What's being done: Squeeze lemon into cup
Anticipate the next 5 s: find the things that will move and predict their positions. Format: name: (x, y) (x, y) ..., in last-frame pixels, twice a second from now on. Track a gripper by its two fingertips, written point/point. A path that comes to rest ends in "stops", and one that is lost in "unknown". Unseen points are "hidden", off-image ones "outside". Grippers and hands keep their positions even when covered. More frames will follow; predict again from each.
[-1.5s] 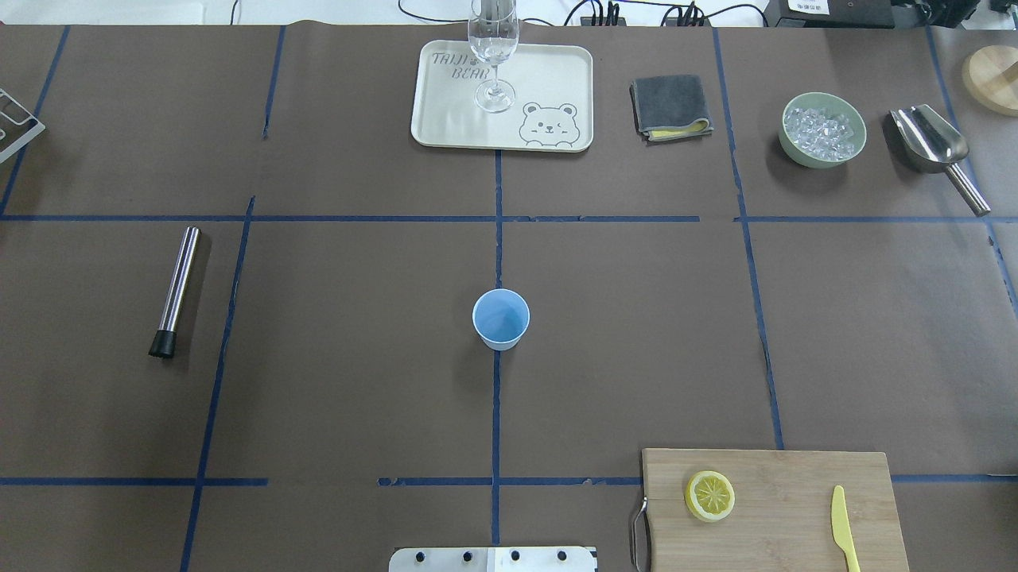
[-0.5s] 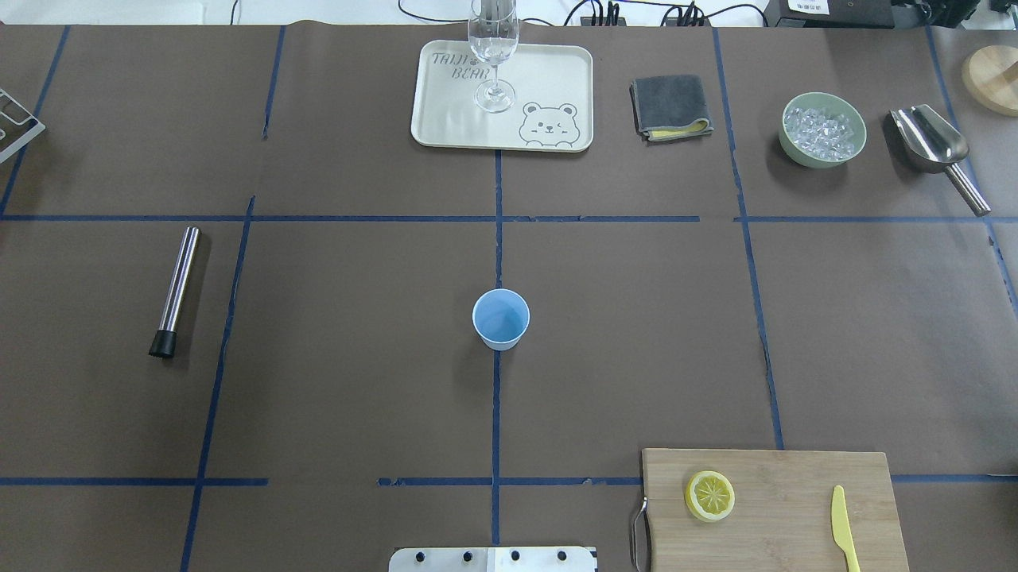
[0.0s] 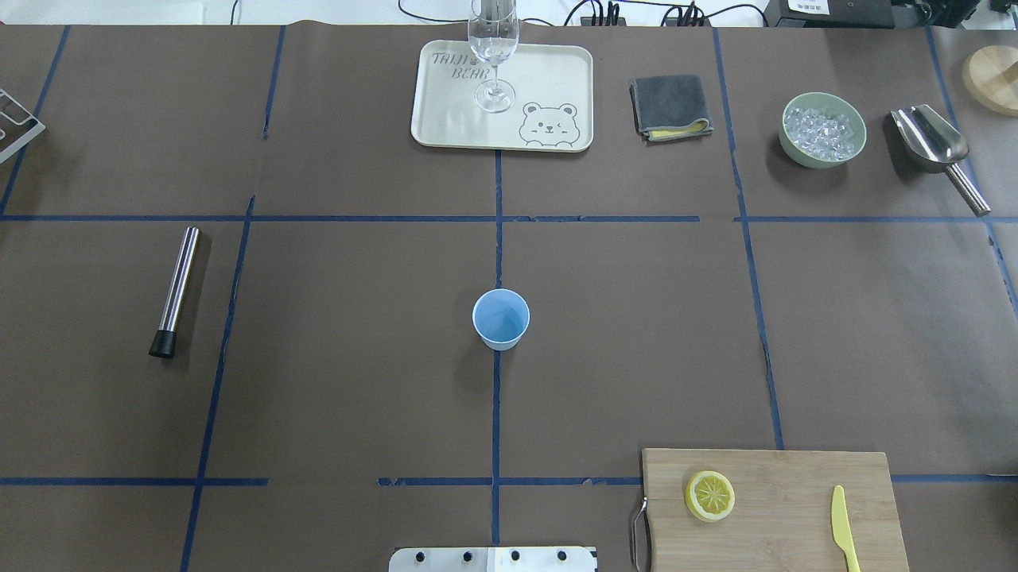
robot's right gripper: outside (1009, 195)/outside (882, 245)/(944, 237) (784, 323)/(850, 320) (715, 413)/(780, 411) (696, 465)/(761, 459) (693, 484)/(757, 477) (691, 493)/(753, 486) (686, 501)/(746, 493) (683, 503)/(740, 495) (688, 499)/(733, 493)

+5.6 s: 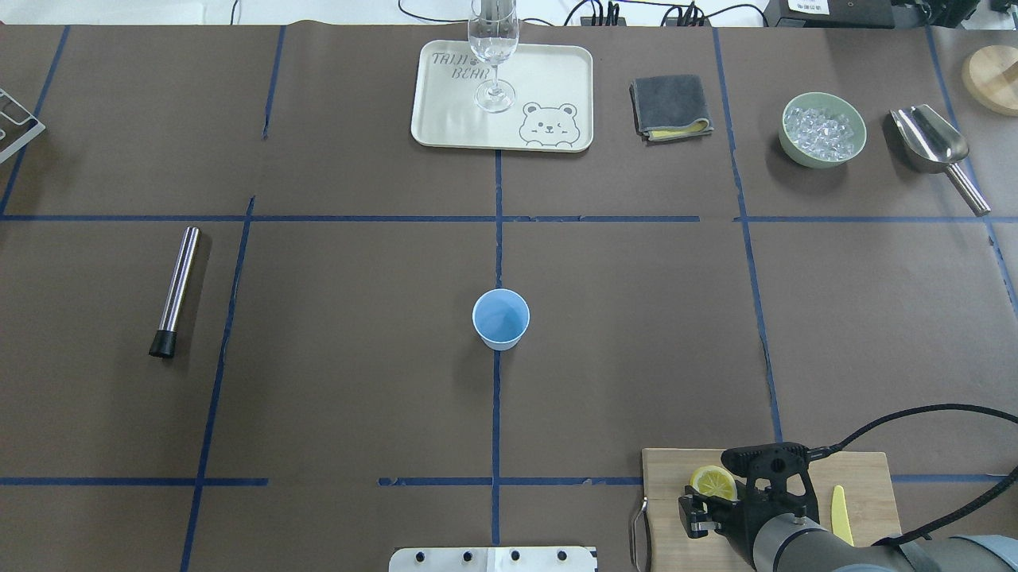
lemon slice: (713, 485) (713, 469) (710, 457) (657, 416) (616, 372) hidden hidden hidden hidden (501, 326) (501, 326)
robot's right gripper: (690, 495)/(732, 489) (689, 478)/(731, 474) (683, 462)/(726, 459) (634, 433)/(679, 432) (568, 343)/(614, 345) (505, 276)/(543, 279) (487, 280)/(525, 282) (483, 303)/(520, 305) (480, 307)/(528, 309) (473, 300)/(540, 301) (571, 219)/(637, 207)

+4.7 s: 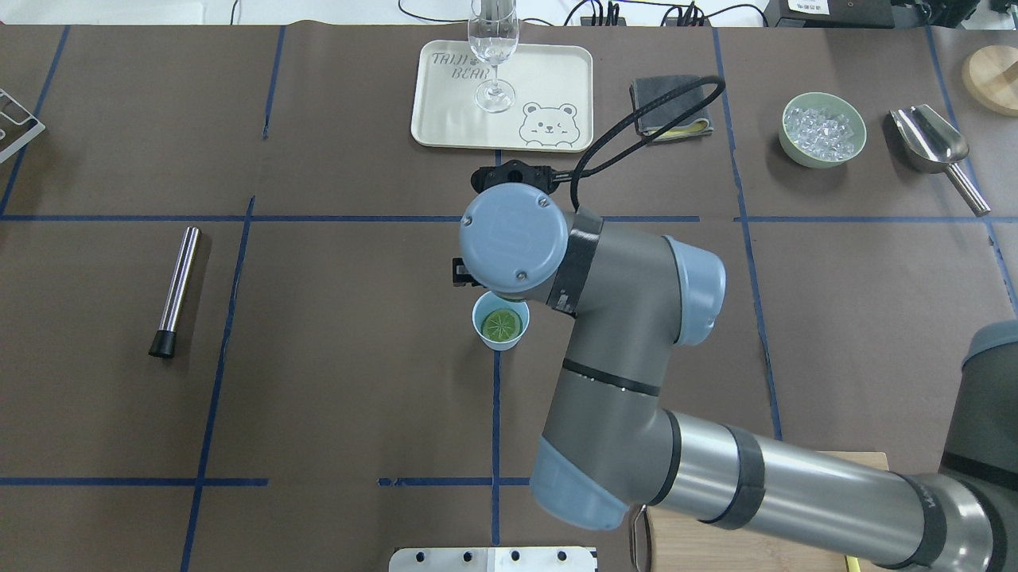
steel muddler with black tip: (177, 291) (177, 291) (177, 291) (177, 291) (177, 291) (177, 291) (177, 291) (177, 291) (177, 290) (181, 267) (184, 244)
robot's left gripper: outside outside outside outside/(27, 147) (73, 177)/(120, 187) (157, 228)/(192, 233) (174, 243)/(206, 247) (176, 247)/(208, 252) (179, 251)/(210, 256) (180, 251)/(201, 254) (198, 209)/(214, 214)
robot's right gripper: (490, 280)/(556, 278) (632, 186)/(697, 169) (874, 109)/(929, 85) outside outside stops

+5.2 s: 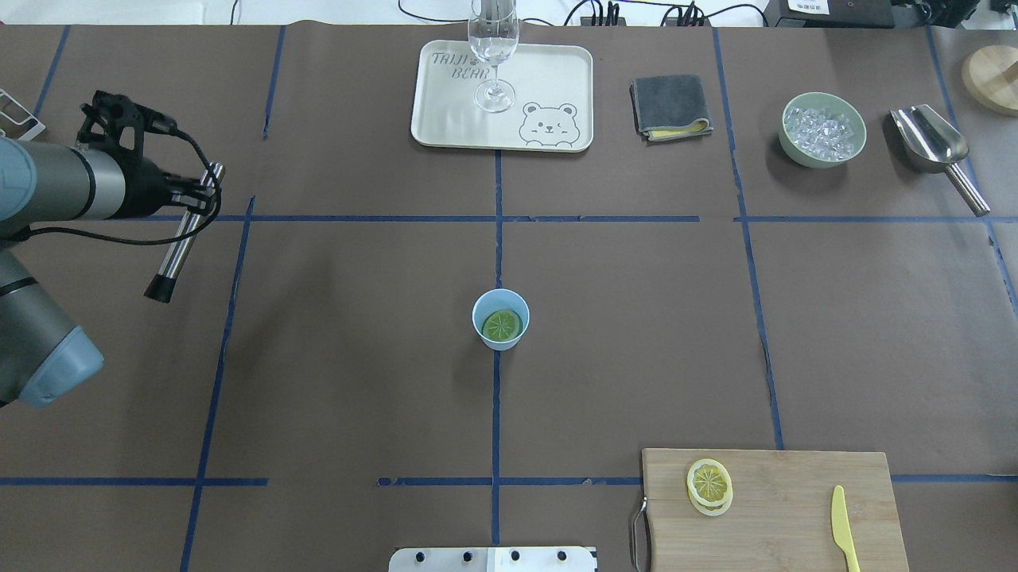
steel muddler with black tip: (186, 234) (293, 196) (387, 191) (456, 248) (503, 278) (513, 274) (508, 278) (505, 289) (511, 278) (504, 255) (474, 242)
robot's left gripper: (223, 154)/(239, 163) (289, 79)/(305, 89) (400, 153)/(414, 168) (471, 228)/(484, 244) (509, 233)/(524, 248) (517, 230)/(532, 245) (513, 233)/(528, 249) (512, 250)/(527, 264) (521, 235)/(535, 250) (504, 207)/(519, 221) (477, 193)/(493, 203)

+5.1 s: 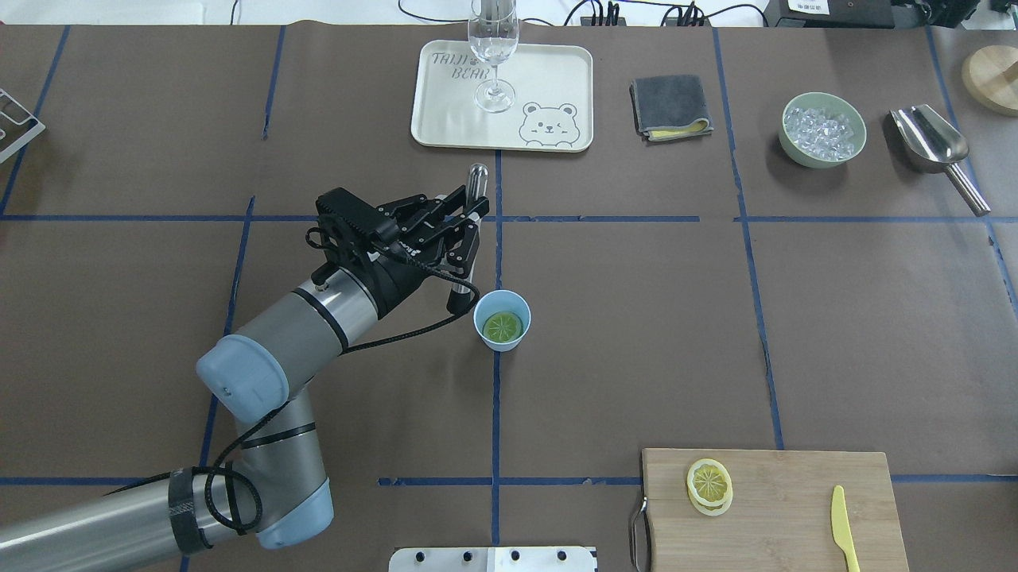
steel muddler with black tip: (469, 240) (400, 237) (299, 218) (207, 218) (171, 247) (165, 266) (168, 275) (173, 285) (176, 290) stops
robot's left gripper: (472, 191)/(488, 201) (415, 188)/(431, 196) (318, 164)/(336, 171) (199, 176)/(219, 180) (169, 209)/(188, 212) (167, 224)/(186, 226) (168, 232)/(187, 234) (181, 243)/(199, 246) (184, 251)/(203, 254) (168, 246)/(220, 254) (126, 188)/(188, 205)

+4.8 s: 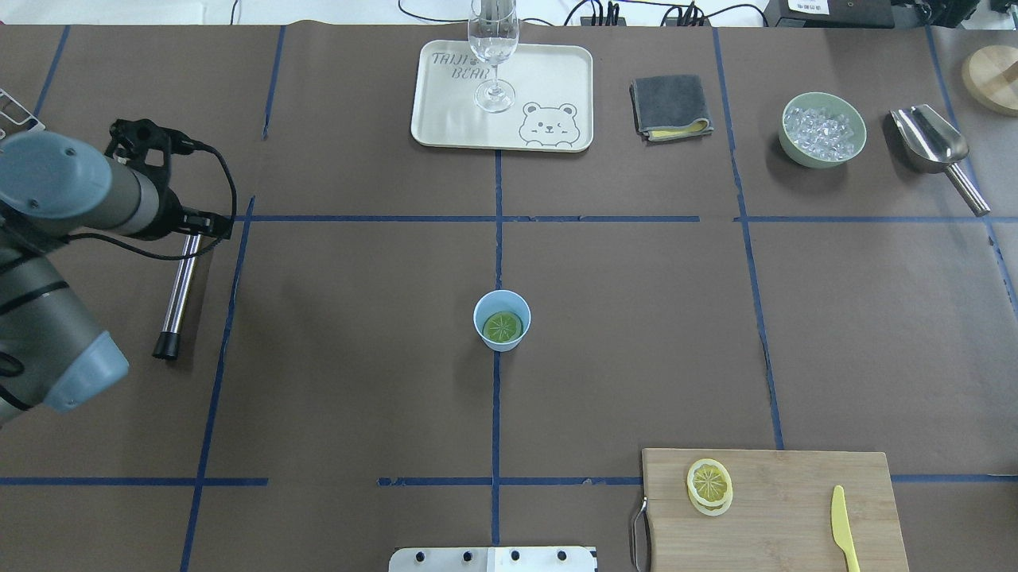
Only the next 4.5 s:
robot's left gripper: (161, 223)/(222, 234) outside/(57, 153) outside outside outside stops

